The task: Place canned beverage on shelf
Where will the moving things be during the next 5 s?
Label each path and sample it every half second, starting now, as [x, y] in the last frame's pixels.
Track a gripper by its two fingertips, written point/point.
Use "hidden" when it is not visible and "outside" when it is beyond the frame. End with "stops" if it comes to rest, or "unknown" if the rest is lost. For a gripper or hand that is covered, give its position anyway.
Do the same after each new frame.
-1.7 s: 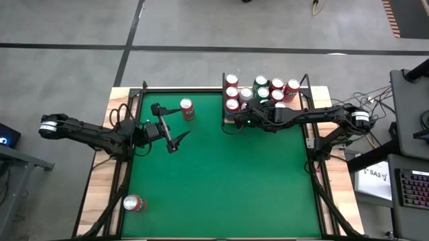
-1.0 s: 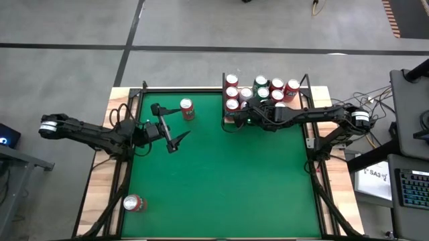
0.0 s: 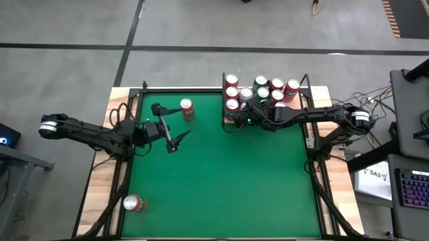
robot's right gripper: [240, 110]/[252, 105] [240, 111]/[252, 106] [238, 108]/[251, 103] [237, 108]/[247, 102] [240, 116]/[241, 116] [242, 113]/[242, 113] [243, 111]/[243, 111] [252, 114]/[252, 114] [250, 114]/[250, 114] [252, 110]/[252, 110] [245, 93]/[245, 93]

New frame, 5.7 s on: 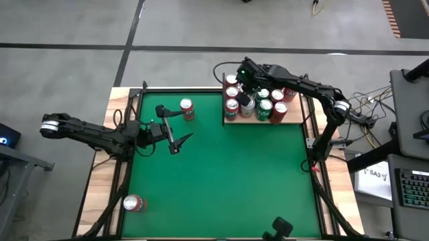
robot's left gripper: [186, 113]/[193, 132] [186, 112]/[193, 132] [186, 112]/[193, 132] [186, 112]/[193, 132] [186, 113]/[193, 132] [187, 113]/[193, 133] [185, 104]/[193, 121] [195, 100]/[200, 110] [203, 108]/[203, 108] stops
robot's right gripper: [245, 88]/[245, 88] [245, 87]/[245, 87] [246, 86]/[246, 86] [248, 102]/[248, 102] [247, 102]/[247, 102] [247, 96]/[247, 96] [243, 89]/[243, 89] [245, 90]/[245, 90] [249, 94]/[249, 94] stops

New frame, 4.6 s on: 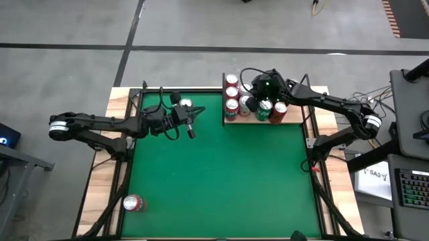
robot's right gripper: [250, 90]/[250, 90] [248, 91]/[248, 91] [243, 88]/[243, 88] [245, 91]/[245, 91] [244, 90]/[244, 90] [243, 83]/[243, 83] [242, 86]/[242, 86] [242, 88]/[242, 88] stops

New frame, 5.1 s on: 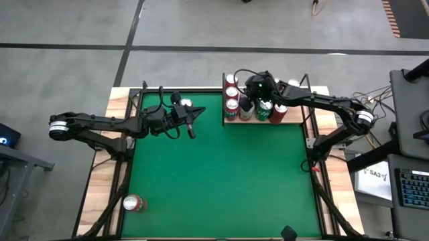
robot's right gripper: [244, 90]/[244, 90] [245, 89]/[245, 89] [247, 86]/[247, 86] [265, 99]/[265, 99] [262, 104]/[262, 104] [258, 109]/[258, 109] [258, 110]/[258, 110] [259, 109]/[259, 109] [258, 104]/[258, 104] [262, 105]/[262, 105] [261, 106]/[261, 106]

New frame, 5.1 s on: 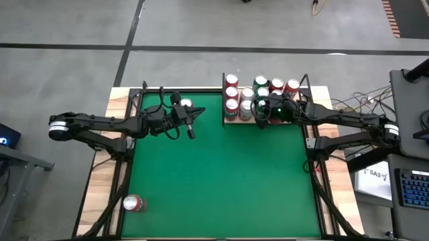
robot's right gripper: [260, 107]/[260, 107] [260, 103]/[260, 103] [260, 103]/[260, 103] [261, 104]/[261, 104] [262, 95]/[262, 95] [266, 89]/[266, 89] [270, 87]/[270, 87] [277, 83]/[277, 83] [277, 79]/[277, 79] stops

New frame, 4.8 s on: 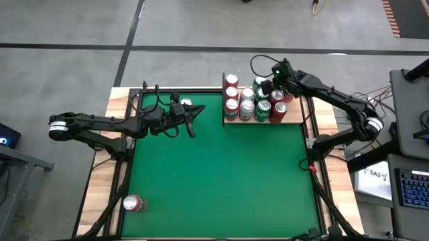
robot's left gripper: [205, 107]/[205, 107] [205, 107]/[205, 107] [205, 107]/[205, 107] [205, 107]/[205, 107] [205, 107]/[205, 107] [200, 112]/[200, 112] [187, 117]/[187, 117] [188, 104]/[189, 108] [186, 99]/[190, 113] [187, 101]/[191, 112] [185, 96]/[189, 109]
robot's right gripper: [275, 81]/[275, 81] [276, 81]/[276, 81] [275, 82]/[275, 82] [276, 81]/[276, 81] [280, 79]/[280, 79] [267, 88]/[267, 88] [261, 95]/[261, 95] stops

